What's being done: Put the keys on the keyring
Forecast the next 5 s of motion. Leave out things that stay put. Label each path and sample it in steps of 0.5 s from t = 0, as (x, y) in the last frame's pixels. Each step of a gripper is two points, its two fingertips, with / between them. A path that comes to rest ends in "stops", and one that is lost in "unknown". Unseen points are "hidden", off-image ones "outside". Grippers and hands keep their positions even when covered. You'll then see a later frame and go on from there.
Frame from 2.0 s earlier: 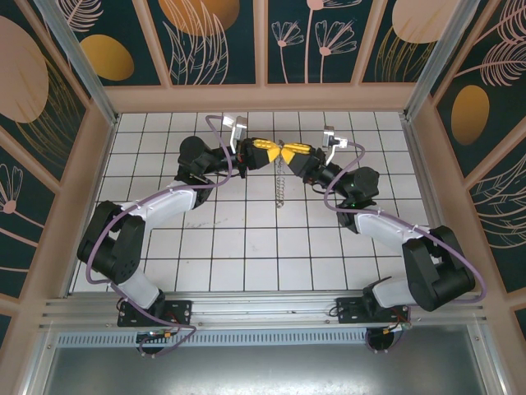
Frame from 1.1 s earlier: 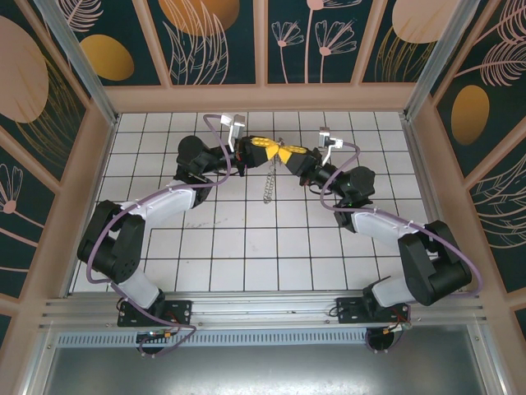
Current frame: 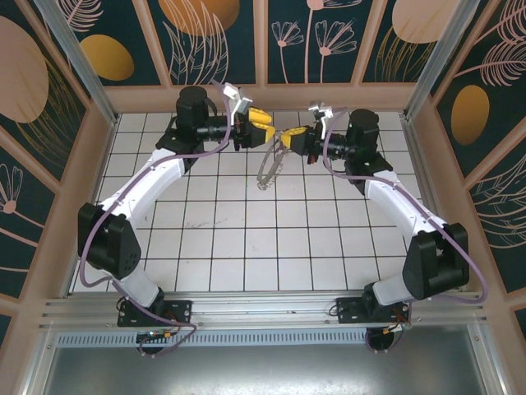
key with lilac tag: (279, 153) (280, 155) (280, 156) (279, 156) (278, 156) (276, 155) (273, 151) (272, 147) (274, 145) (271, 146) (271, 149)
robot's left gripper: (270, 119)/(273, 129) (274, 132)/(275, 140) (275, 135)/(276, 141) (277, 134)/(277, 138) (277, 138)/(277, 139) (275, 141)/(275, 141) (268, 133)/(268, 133) stops
robot's right gripper: (283, 136)/(283, 136) (281, 142)/(281, 142) (281, 141)/(281, 141) (280, 141)/(280, 141) (280, 142)/(280, 141) (280, 141)/(283, 136) (286, 150)/(293, 144) (269, 152)/(278, 143) (272, 146)/(274, 144) (267, 153)/(267, 153) (257, 161)/(262, 156)

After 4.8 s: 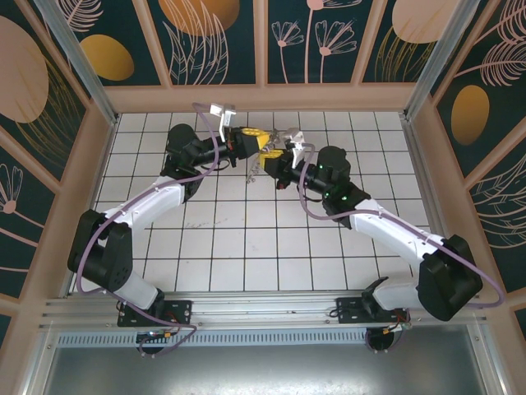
robot's left gripper: (267, 136)/(267, 136) (266, 134)/(266, 134) (262, 130)/(262, 130) (260, 128)/(260, 128) (260, 126)/(260, 126) (260, 126)/(260, 126) (261, 128)/(261, 128) (263, 130)/(263, 130) (264, 133)/(264, 133) stops
robot's right gripper: (260, 156)/(261, 156) (274, 169)/(281, 162) (295, 150)/(302, 146) (288, 133)/(293, 130) (271, 136)/(273, 131) (265, 137)/(265, 137) (260, 148)/(262, 144) (278, 139)/(281, 134) (277, 125)/(279, 122) (274, 127)/(275, 126) (271, 134)/(272, 132)

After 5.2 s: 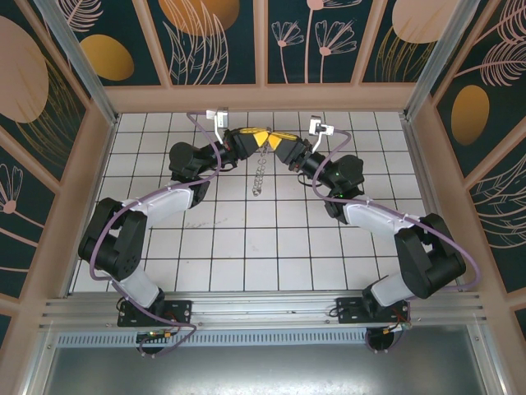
large metal keyring with small rings: (262, 161) (265, 155) (267, 149) (270, 142) (272, 145) (275, 148) (276, 150) (275, 152) (274, 154) (273, 156) (272, 158)
key with lilac tag: (265, 149) (268, 142) (270, 135) (272, 128) (274, 132) (276, 136) (276, 139) (274, 140) (273, 142) stops
robot's left gripper: (266, 133)/(266, 133) (266, 133)/(266, 133) (264, 123)/(266, 127) (262, 106)/(265, 112) (265, 115)/(268, 122) (268, 119)/(270, 125) (270, 117)/(271, 123) (270, 120)/(271, 123) (271, 121)/(271, 122) (271, 121)/(272, 125) (260, 113)/(261, 119)
robot's right gripper: (271, 136)/(272, 135) (271, 136)/(271, 136) (282, 129)/(282, 129) (279, 111)/(279, 111) (278, 120)/(278, 120) (277, 125)/(277, 125) (276, 124)/(276, 124) (274, 124)/(274, 124) (274, 125)/(274, 124) (273, 125)/(273, 124) (275, 129)/(275, 129)

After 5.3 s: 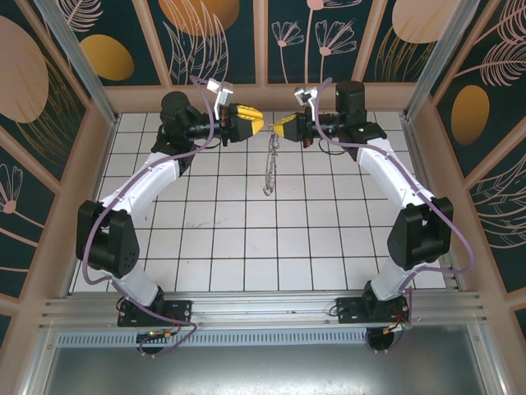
robot's left gripper: (261, 116)/(262, 122) (264, 122)/(264, 126) (265, 123)/(266, 127) (271, 127)/(271, 130) (271, 126)/(271, 129) (271, 125)/(271, 127) (271, 124)/(271, 126) (272, 126)/(272, 126) (272, 128)/(272, 128) (271, 126)/(271, 126) (269, 123)/(269, 123)
robot's right gripper: (275, 128)/(275, 128) (273, 127)/(273, 127) (272, 128)/(272, 128) (272, 128)/(272, 128) (273, 128)/(273, 128) (274, 127)/(274, 127) (275, 128)/(275, 128) (275, 127)/(275, 127) (275, 127)/(277, 123) (296, 135)/(302, 129) (277, 150)/(288, 142)

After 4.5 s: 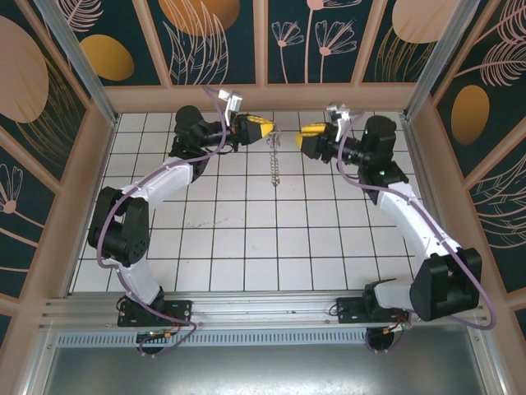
large metal keyring with small rings: (275, 156) (273, 153) (267, 151) (262, 155) (261, 145) (268, 154) (269, 157) (268, 154) stops
robot's right gripper: (296, 136)/(302, 130) (276, 150)/(288, 142) (269, 138)/(281, 131) (267, 138)/(267, 138) (257, 145)/(264, 140) (294, 141)/(303, 136) (282, 129)/(283, 129) (277, 138)/(278, 138) (291, 127)/(296, 125) (281, 122)/(284, 121) (277, 123)/(280, 122)

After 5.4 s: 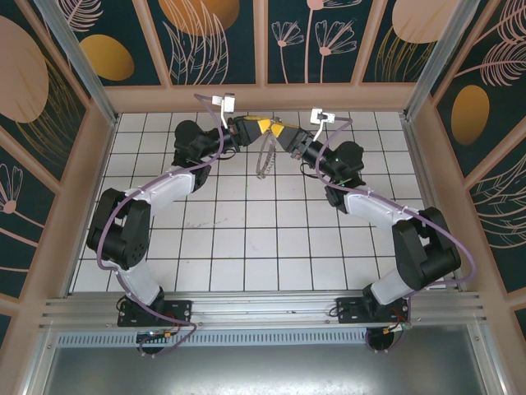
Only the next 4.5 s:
large metal keyring with small rings: (267, 150) (266, 154) (274, 143) (279, 137) (283, 146) (283, 153) (278, 153) (279, 157) (275, 156) (271, 156)
key with lilac tag: (271, 140) (269, 145) (278, 133) (285, 127) (284, 135) (281, 143) (277, 146) (278, 146) (276, 144) (275, 142)
robot's left gripper: (268, 121)/(268, 121) (268, 120)/(268, 120) (268, 120)/(269, 121) (259, 107)/(261, 111) (267, 119)/(268, 123) (269, 125)/(270, 129) (274, 129)/(275, 132) stops
robot's right gripper: (274, 125)/(275, 125) (273, 122)/(273, 122) (274, 121)/(274, 121) (289, 106)/(289, 106) (285, 122)/(285, 122) (278, 128)/(278, 128) (277, 128)/(277, 128) (277, 127)/(278, 125) (292, 141)/(298, 136) (272, 151)/(281, 145)

